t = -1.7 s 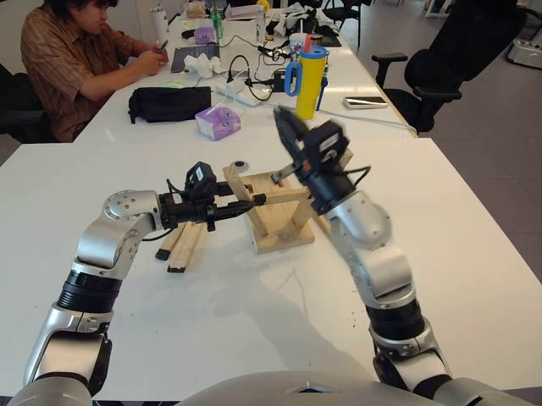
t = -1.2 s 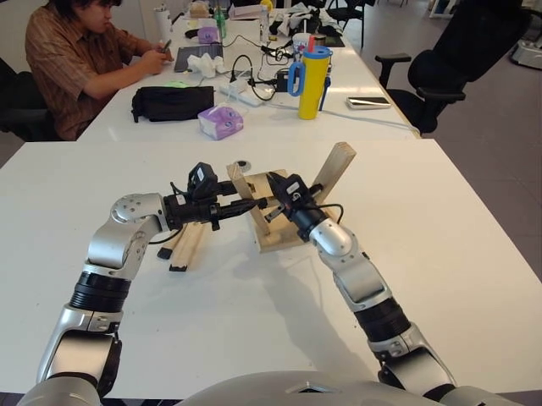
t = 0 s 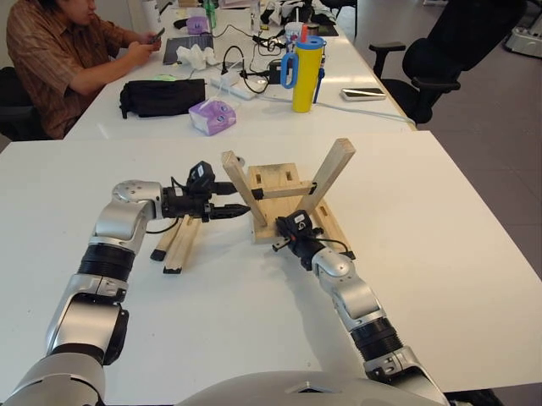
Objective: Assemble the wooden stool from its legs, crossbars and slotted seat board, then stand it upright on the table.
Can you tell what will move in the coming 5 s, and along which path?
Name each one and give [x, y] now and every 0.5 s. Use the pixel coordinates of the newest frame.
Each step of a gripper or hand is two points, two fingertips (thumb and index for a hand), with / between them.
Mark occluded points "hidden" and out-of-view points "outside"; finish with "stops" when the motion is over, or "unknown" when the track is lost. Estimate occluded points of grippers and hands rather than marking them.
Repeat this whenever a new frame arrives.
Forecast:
wooden stool seat with attached legs: [284, 193] [286, 194] [282, 195] [282, 193] [281, 191] [276, 193] [258, 197] [224, 216] [224, 216] [225, 218] [239, 207]
left gripper: [251, 209]/[240, 188] [229, 74]/[210, 57] [284, 108]/[263, 96] [234, 69]/[204, 69] [200, 162]/[186, 160] [209, 166]/[199, 157] [156, 147]/[142, 143] [103, 103]/[88, 102] [156, 215]/[150, 205] [212, 282]/[207, 269] [233, 254]/[226, 243]
right gripper: [276, 222]/[280, 217] [276, 222]/[280, 217] [273, 222]/[277, 217] [309, 212]/[314, 209] [355, 194]/[360, 191] [330, 166]/[338, 161] [301, 180]/[308, 175] [233, 208]/[237, 205] [288, 213]/[292, 209] [288, 225]/[292, 220] [272, 241]/[276, 237]
hand on the right: [152, 34]/[161, 38] [155, 37]/[164, 41] [153, 47]/[162, 50] [147, 38]/[156, 43] [144, 33]/[154, 36] [147, 31]/[157, 35] [148, 30]/[158, 35] [150, 30]/[159, 34] [148, 31]/[158, 35] [152, 32]/[162, 37] [152, 38]/[162, 43]

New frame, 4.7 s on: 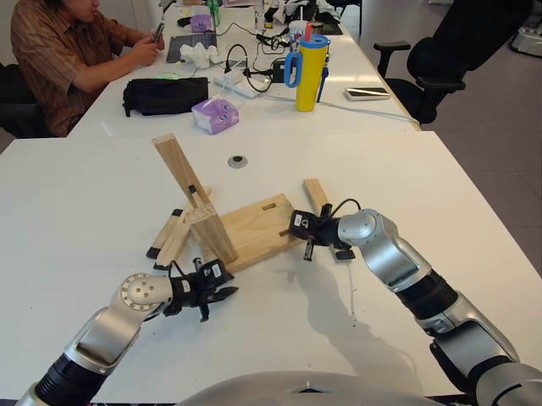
wooden stool seat with attached legs: [224, 220] [248, 199] [265, 188] stops
short wooden crossbar with black ends: [165, 233] [163, 236] hidden [163, 233] [163, 233] [164, 233] [170, 233] [171, 228] [183, 202] [220, 207] [245, 212]
dark smartphone: [158, 34] [156, 42] [152, 29] [154, 29] [154, 29] [156, 29] [158, 31] [163, 43] [152, 50] stops
left gripper: [238, 289]/[232, 276] [229, 231]/[223, 222] [235, 179]/[227, 173] [162, 201]/[153, 198] [164, 229]/[158, 227] [171, 231]/[165, 228] [177, 234]/[171, 230] [178, 228]/[172, 225] [191, 200]/[184, 197] [229, 205]/[221, 202] [254, 208]/[247, 205]
right gripper: [289, 231]/[292, 226] [261, 248]/[265, 244] [252, 225]/[256, 222] [290, 196]/[295, 194] [285, 202]/[290, 200] [282, 204]/[287, 201] [280, 205]/[285, 202] [295, 200]/[300, 199] [279, 178]/[284, 176] [263, 176]/[268, 171] [255, 174]/[262, 167]
hand on the right: [153, 34]/[163, 38] [152, 41]/[161, 47] [147, 29]/[157, 33] [150, 29]/[159, 34] [150, 29]/[159, 34] [152, 29]/[160, 34] [154, 30]/[162, 35] [163, 35]/[172, 38] [124, 26]/[130, 30] outside outside

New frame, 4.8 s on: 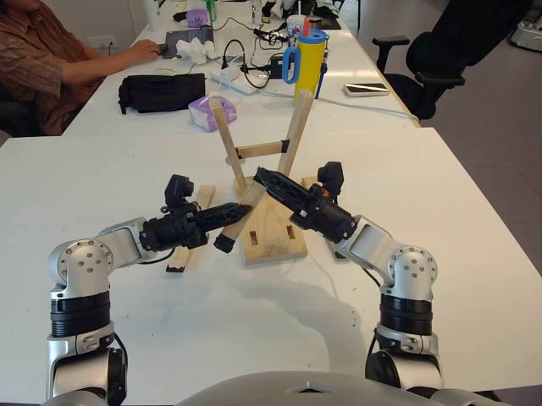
short wooden crossbar with black ends: [243, 211] [249, 213] [252, 207] [289, 196] [326, 185] [342, 186] [342, 187] [336, 189] stops
left gripper: [252, 207]/[244, 205] [258, 209]/[251, 206] [252, 194]/[246, 190] [252, 192]/[245, 189] [251, 189]/[244, 187] [249, 189]/[243, 187] [248, 187]/[242, 185] [248, 186]/[242, 184] [249, 187]/[243, 186] [253, 190]/[246, 189] [256, 192]/[249, 191]
right gripper: [254, 175]/[259, 167] [257, 173]/[265, 167] [264, 169]/[273, 163] [301, 164]/[310, 159] [338, 159]/[347, 155] [351, 162]/[360, 158] [350, 163]/[359, 160] [335, 169]/[344, 165] [336, 149]/[347, 145] [339, 100]/[357, 97] [336, 92]/[354, 88]

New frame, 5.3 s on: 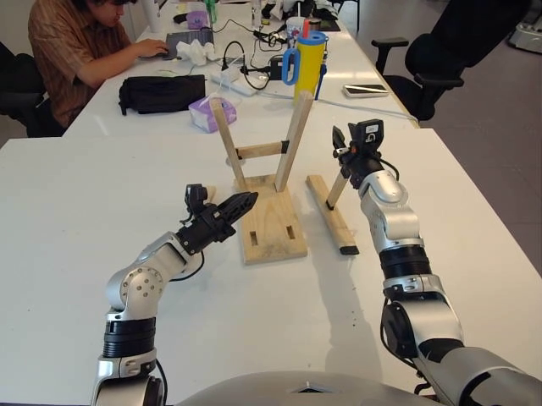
short wooden crossbar with black ends: [338, 187] [337, 186] [335, 188] [336, 189] [336, 189] [335, 189] [334, 189] [341, 175] [349, 162] [357, 148] [341, 167]
slotted wooden leg with black tip: [332, 215] [332, 215] [332, 215] [334, 217] [333, 217] [333, 217] [332, 217] [325, 207] [318, 198] [311, 189] [302, 209]
left gripper: [258, 193]/[252, 192] [257, 189]/[251, 189] [258, 189]/[252, 189] [257, 189]/[250, 189] [265, 222]/[258, 215] [274, 254]/[267, 241] [264, 252]/[258, 240] [266, 229]/[261, 219] [268, 206]/[263, 198] [270, 184]/[265, 178] [276, 185]/[266, 180]
right gripper: [334, 126]/[350, 124] [349, 53]/[369, 48] [322, 124]/[337, 123] [372, 69]/[393, 65] [349, 146]/[371, 143] [327, 223]/[350, 221] [323, 224]/[342, 218] [324, 221]/[340, 213] [324, 218]/[338, 207] [325, 215]/[335, 201] [318, 232]/[324, 217]
hand on the left: [160, 48]/[169, 51] [159, 46]/[168, 49] [161, 51]/[169, 53] [157, 40]/[162, 41] [136, 33]/[141, 31] [116, 25]/[121, 20] [116, 26]/[121, 22] [126, 28]/[131, 25] [136, 29]/[141, 29] [146, 30]/[151, 32] [147, 32]/[153, 34]

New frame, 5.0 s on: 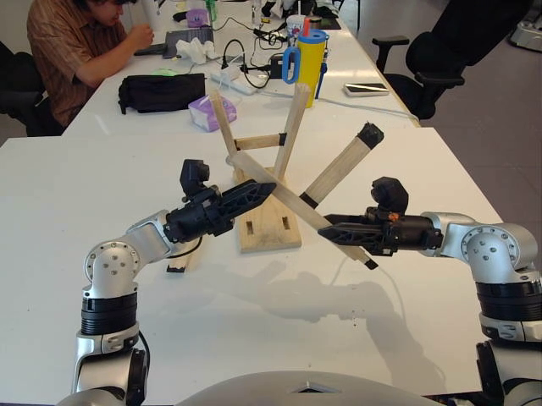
short wooden crossbar with black ends: [341, 167] [323, 188] [242, 151] [247, 152] [256, 156] [268, 167] [276, 180] [283, 189] stops
slotted wooden leg with black tip: [302, 209] [287, 223] [207, 181] [211, 178] [219, 178] [229, 183] [236, 189] [244, 193] stops
slotted wooden leg with black tip: [192, 228] [192, 228] [192, 228] [192, 228] [192, 228] [192, 228] [192, 228] [192, 228] [192, 228] [192, 228] [183, 217]
left gripper: [276, 185]/[266, 180] [268, 200]/[256, 195] [195, 165]/[181, 159] [203, 167]/[188, 156] [216, 170]/[199, 156] [229, 176]/[213, 161] [240, 186]/[227, 168] [245, 194]/[232, 173] [207, 199]/[180, 178] [196, 238]/[175, 233] [185, 235]/[168, 234]
right gripper: [318, 232]/[324, 217] [314, 226]/[313, 217] [293, 252]/[304, 222] [297, 243]/[307, 213] [290, 237]/[301, 210] [274, 237]/[290, 215] [272, 239]/[288, 218] [269, 241]/[285, 220] [265, 239]/[283, 220] [260, 246]/[280, 230] [289, 238]/[310, 224]
hand on the left: [147, 32]/[153, 34] [158, 47]/[167, 52] [158, 47]/[167, 52] [158, 47]/[167, 52] [158, 45]/[166, 48] [155, 41]/[162, 42] [151, 41]/[157, 42] [151, 43]/[158, 43] [157, 44]/[164, 47] [121, 25]/[128, 21] [112, 20]/[118, 15]

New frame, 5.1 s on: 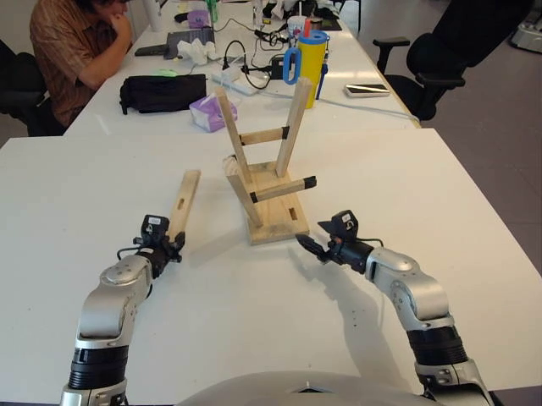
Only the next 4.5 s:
wooden stool seat with attached legs: [268, 172] [270, 170] [261, 171] [251, 172] stops
short wooden crossbar with black ends: [283, 189] [288, 188] [262, 190] [236, 193] [231, 194] stops
slotted wooden leg with black tip: [242, 193] [247, 192] [221, 188] [195, 184] [190, 183] stops
slotted wooden leg with black tip: [180, 214] [218, 19] [265, 82] [311, 145] [313, 210] [317, 221] [323, 218] [318, 211] [306, 199] [294, 188]
left gripper: [183, 233]/[166, 232] [231, 53]/[202, 47] [257, 126]/[234, 117] [283, 198]/[266, 187] [281, 250]/[271, 237] [271, 248]/[260, 236] [261, 233]/[248, 223] [258, 231]/[242, 220] [258, 237]/[241, 223] [258, 244]/[240, 225]
right gripper: [296, 235]/[318, 222] [330, 192]/[355, 185] [332, 200]/[346, 193] [333, 209]/[338, 201] [331, 212]/[331, 216] [332, 205]/[333, 213] [333, 196]/[336, 203] [323, 189]/[328, 192] [306, 184]/[310, 179] [288, 178]/[293, 166]
hand on the left: [112, 20]/[118, 14] [113, 19]/[119, 14] [130, 30]/[136, 29] [147, 40]/[152, 44] [123, 27]/[128, 23] [115, 23]/[120, 18] stops

